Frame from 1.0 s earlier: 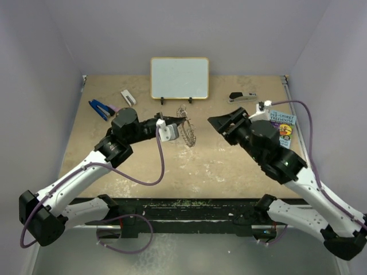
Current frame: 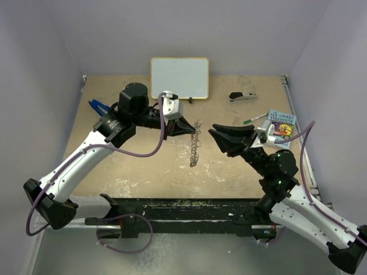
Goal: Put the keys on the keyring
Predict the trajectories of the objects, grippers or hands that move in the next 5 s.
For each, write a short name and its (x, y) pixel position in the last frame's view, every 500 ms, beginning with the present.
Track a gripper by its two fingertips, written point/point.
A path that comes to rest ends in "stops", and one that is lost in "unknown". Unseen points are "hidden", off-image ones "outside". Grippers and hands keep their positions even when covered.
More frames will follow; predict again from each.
metal disc with wire keyrings: (195, 143) (198, 143) (199, 141) (200, 141) (202, 144) (204, 147) (204, 143) (201, 140) (200, 142) (200, 144) (194, 145)
key with red tag: (192, 137) (195, 138) (196, 137) (197, 136) (199, 138) (202, 140) (203, 137) (201, 136) (200, 137) (198, 140) (197, 141)
robot's left gripper: (196, 131)/(196, 131) (199, 132)/(199, 132) (200, 131)/(200, 131) (201, 129)/(201, 129) (201, 127)/(201, 128) (198, 122)/(198, 125) (198, 135)/(197, 139) (200, 137)/(199, 144) (205, 134)/(204, 144) (204, 140)/(204, 140) (196, 135)/(196, 135)
robot's right gripper: (208, 129)/(211, 125) (201, 129)/(204, 124) (201, 129)/(204, 125) (202, 130)/(202, 128) (203, 129)/(203, 129) (204, 130)/(204, 130) (205, 127)/(205, 127) (203, 127)/(203, 127) (201, 128)/(201, 128) (202, 128)/(202, 128) (202, 133)/(202, 133)

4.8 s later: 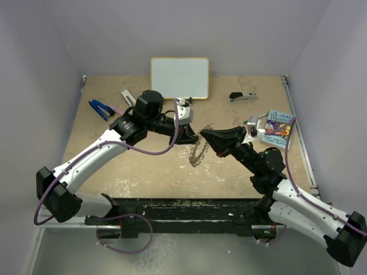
metal disc with wire keyrings: (200, 146) (187, 144) (195, 138) (202, 150) (205, 144) (207, 140) stops
key with red tag: (197, 141) hidden hidden hidden hidden (200, 125) stops
robot's left gripper: (200, 141)/(200, 142) (188, 127)/(188, 127) (187, 120)/(187, 121) (203, 135)/(203, 135) (194, 109)/(190, 126) (174, 92)/(176, 110) (142, 86)/(152, 103) (137, 90)/(149, 107) stops
robot's right gripper: (201, 130)/(201, 130) (200, 133)/(203, 131) (205, 131)/(222, 133) (233, 138)/(250, 149) (234, 139)/(253, 150) (235, 134)/(254, 145) (233, 133)/(252, 143) (236, 134)/(255, 144) stops

